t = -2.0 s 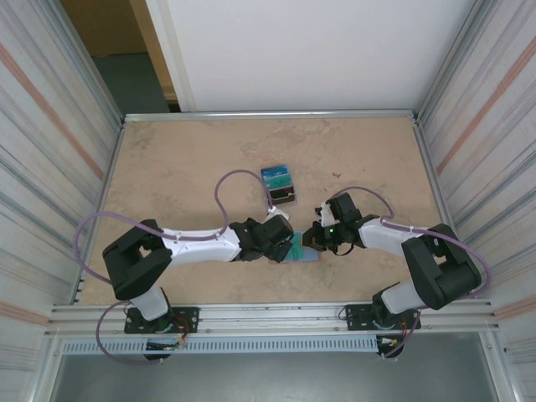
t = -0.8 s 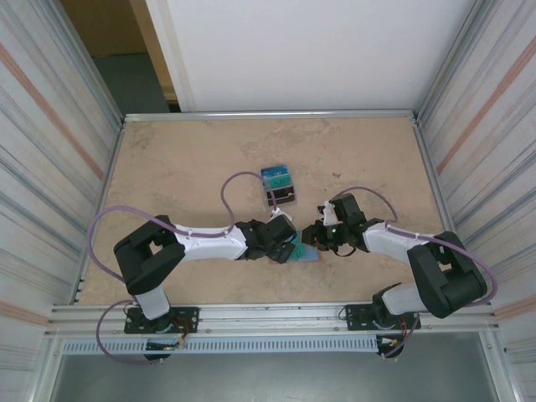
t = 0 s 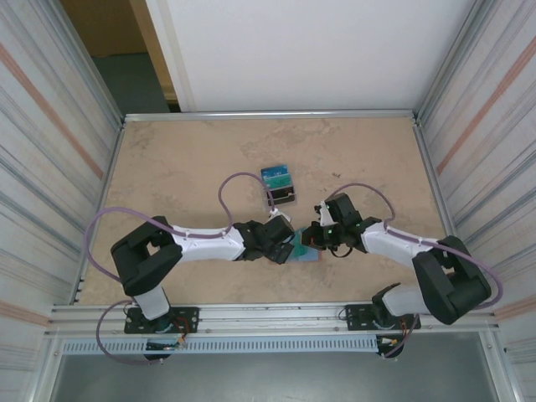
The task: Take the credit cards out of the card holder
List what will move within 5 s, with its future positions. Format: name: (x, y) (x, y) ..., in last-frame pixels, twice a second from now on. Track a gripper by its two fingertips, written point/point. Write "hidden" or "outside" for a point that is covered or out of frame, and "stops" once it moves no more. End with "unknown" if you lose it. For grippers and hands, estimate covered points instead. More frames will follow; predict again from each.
teal credit card: (301, 242) (308, 231) (302, 227) (287, 236) (283, 243) (275, 230) (267, 215) (265, 203) (265, 199) (273, 205) (281, 218)
robot's left gripper: (260, 231)/(285, 246) (249, 213)/(277, 227) (249, 195)/(274, 217) (272, 211)/(279, 240) (278, 237)/(278, 238) (266, 229)/(267, 230) (254, 216)/(254, 217) (254, 205)/(255, 206) (254, 202)/(255, 202) (242, 192)/(253, 206) (269, 196)/(275, 215)
robot's right gripper: (301, 240)/(302, 240) (311, 230)/(312, 230) (306, 224)/(306, 223) (289, 236)/(289, 235) (284, 241)/(284, 241) (287, 236)/(300, 211) (303, 207)/(323, 195) (283, 205)/(291, 194) (274, 198)/(274, 198) (283, 204)/(283, 204) (290, 218)/(290, 218)

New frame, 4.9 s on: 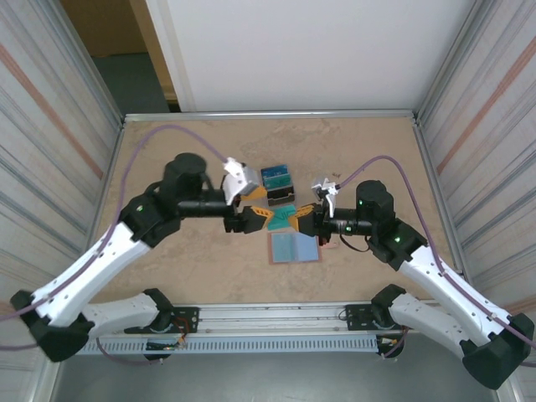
teal credit card: (281, 217) (282, 222) (281, 207) (281, 192) (280, 178) stops
robot's left gripper: (265, 193)/(272, 213) (277, 211)/(279, 223) (280, 220)/(280, 221) (269, 194)/(269, 195) (279, 176)/(279, 176) (278, 175)/(278, 176) (277, 176)/(277, 177) (278, 175)/(279, 178) (278, 170)/(279, 174) (241, 154)/(259, 173) (194, 188)/(225, 196)
robot's right gripper: (289, 217)/(289, 217) (290, 222)/(291, 221) (292, 221)/(292, 220) (298, 220)/(314, 201) (306, 210)/(330, 197) (310, 207)/(335, 197) (310, 207)/(335, 197) (310, 208)/(335, 197) (308, 208)/(333, 198) (297, 221)/(321, 215) (280, 237)/(297, 234)

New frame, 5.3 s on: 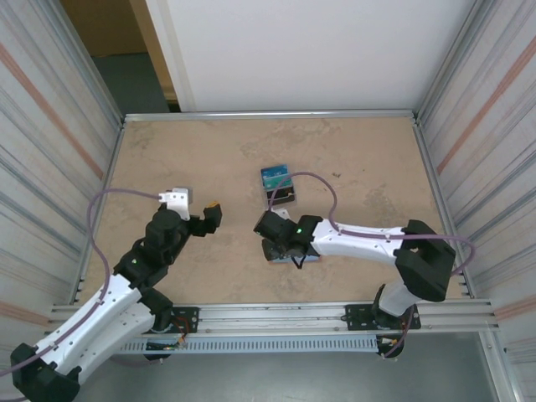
pink card holder with blue sleeves: (295, 247) (295, 247) (295, 247) (295, 247) (295, 247) (295, 248) (294, 250) (281, 260) stops
teal credit card: hidden hidden hidden hidden hidden hidden (282, 249) (268, 260) stops
robot's left gripper: (183, 200)/(214, 201) (181, 204)/(211, 203) (182, 205)/(213, 204) (184, 206)/(214, 205) (184, 206)/(214, 206) (185, 207)/(215, 206) (187, 205)/(217, 204) (195, 206)/(225, 208) (197, 205)/(228, 207) (205, 206)/(237, 212) (206, 210)/(237, 217)
robot's right gripper: (271, 247)/(287, 243) (274, 252)/(288, 247) (275, 253)/(290, 248) (272, 252)/(287, 247) (274, 252)/(288, 248) (276, 251)/(288, 248) (286, 249)/(288, 249) (272, 261)/(275, 260) (281, 255)/(288, 252) (292, 255)/(302, 253) (295, 248)/(302, 247)

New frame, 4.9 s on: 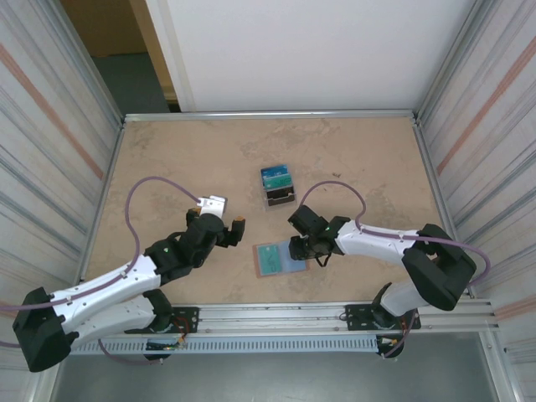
robot's left gripper: (206, 210)/(238, 217) (206, 214)/(237, 221) (226, 240)/(254, 252) (233, 241)/(261, 252) stops
robot's right gripper: (295, 251)/(303, 249) (295, 244)/(304, 243) (293, 237)/(304, 236) (280, 246)/(286, 246) (277, 253)/(282, 254) (279, 256)/(284, 257) (279, 257)/(283, 258) (277, 256)/(279, 257) (276, 256)/(278, 257) (277, 258)/(277, 258) (282, 255)/(282, 255)

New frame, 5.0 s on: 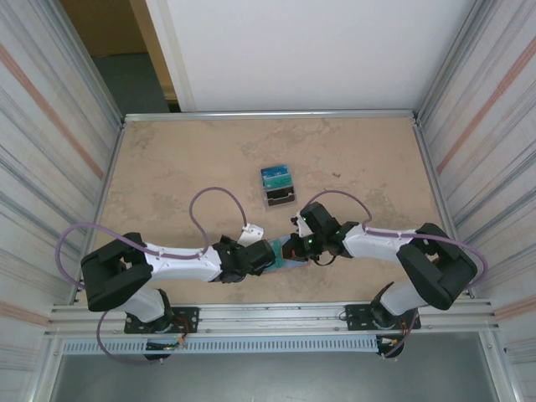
teal credit card: (275, 254) (277, 252) (280, 251) (282, 250) (281, 250) (281, 250) (279, 241) (277, 232) stops
robot's left gripper: (232, 242)/(260, 253) (233, 239)/(260, 251) (241, 232)/(267, 246) (247, 234)/(273, 249) (249, 234)/(274, 249) (249, 234)/(274, 249) (242, 223)/(269, 237) (232, 198)/(260, 216) (252, 207)/(264, 231) (272, 223)/(274, 232) (273, 228)/(273, 229)
robot's right gripper: (282, 254)/(282, 254) (289, 253)/(289, 253) (289, 253)/(290, 253) (291, 250)/(291, 250) (288, 250)/(291, 251) (286, 250)/(286, 250) (297, 240)/(298, 240) (288, 232)/(288, 232) (281, 230)/(281, 230) (281, 233)/(281, 233) (282, 233)/(288, 222)

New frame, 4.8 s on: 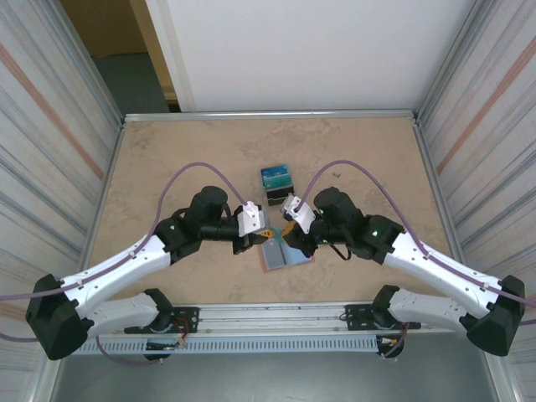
teal credit card: (279, 234) (270, 223) (264, 213) (266, 211) (273, 213) (278, 222) (280, 231) (276, 213) (274, 194) (280, 178) (281, 178)
robot's left gripper: (274, 231)/(274, 232) (262, 223)/(263, 224) (256, 214)/(257, 215) (262, 211)/(262, 212) (257, 206)/(265, 220) (264, 202)/(271, 220) (276, 228)/(276, 229) (270, 212)/(270, 213) (270, 193)/(270, 193) (279, 173)/(279, 174) (279, 175)/(279, 176)
robot's right gripper: (282, 233)/(283, 232) (287, 232)/(298, 217) (282, 216)/(292, 204) (272, 211)/(274, 207) (280, 213)/(280, 213) (286, 225)/(287, 224) (286, 231)/(286, 231) (287, 230)/(303, 207) (304, 205)/(329, 193) (307, 202)/(335, 194) (310, 200)/(339, 194)

